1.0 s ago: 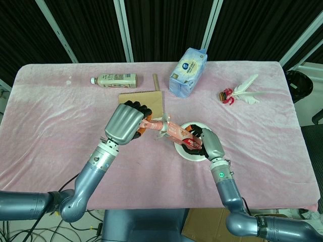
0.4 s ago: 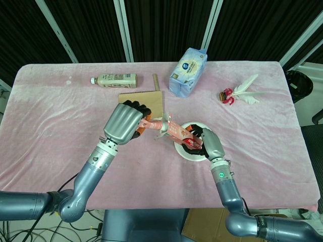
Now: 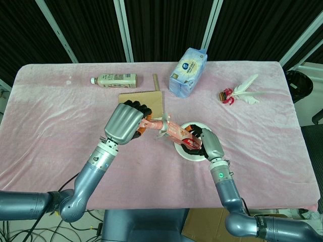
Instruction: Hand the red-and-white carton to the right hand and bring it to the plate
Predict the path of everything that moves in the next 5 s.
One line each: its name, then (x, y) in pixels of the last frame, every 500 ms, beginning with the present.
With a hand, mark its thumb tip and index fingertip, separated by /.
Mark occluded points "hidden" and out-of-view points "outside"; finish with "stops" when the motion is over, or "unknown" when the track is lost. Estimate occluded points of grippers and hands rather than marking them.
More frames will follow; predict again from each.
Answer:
red-and-white toothpaste carton: (181, 136) (181, 136) (177, 136) (182, 134) (188, 128) (201, 117) (217, 106) (228, 102) (232, 103) (240, 99) (237, 103)
pink-and-red toothpaste tube: (145, 124) (149, 125) (161, 129) (173, 129) (183, 125) (199, 112) (217, 102) (228, 98) (232, 98) (241, 97) hidden
left robot hand: (145, 127)/(148, 120) (147, 129)/(151, 122) (154, 129)/(159, 123) (160, 135)/(174, 109) (157, 141)/(173, 105) (127, 148)/(133, 110) (91, 165)/(87, 128) (80, 177)/(74, 141) (79, 180)/(73, 145) (77, 178)/(69, 143) (78, 179)/(70, 144)
right robot hand: (182, 145)/(185, 130) (182, 145)/(186, 130) (177, 146)/(180, 130) (181, 143)/(185, 127) (187, 137)/(192, 121) (199, 125)/(208, 111) (213, 115)/(225, 102) (223, 110)/(236, 99) (227, 110)/(240, 100) (236, 107)/(250, 95) (234, 110)/(246, 99)

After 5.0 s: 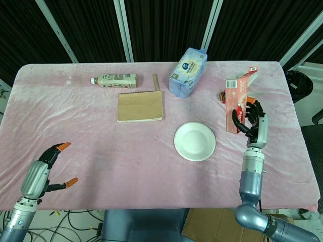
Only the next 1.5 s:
red-and-white toothpaste carton: (237, 103) (216, 129) (209, 137) (203, 143)
right robot hand: (234, 110)/(246, 99) (215, 136)/(222, 122) (210, 147)/(215, 133) (206, 152)/(209, 138)

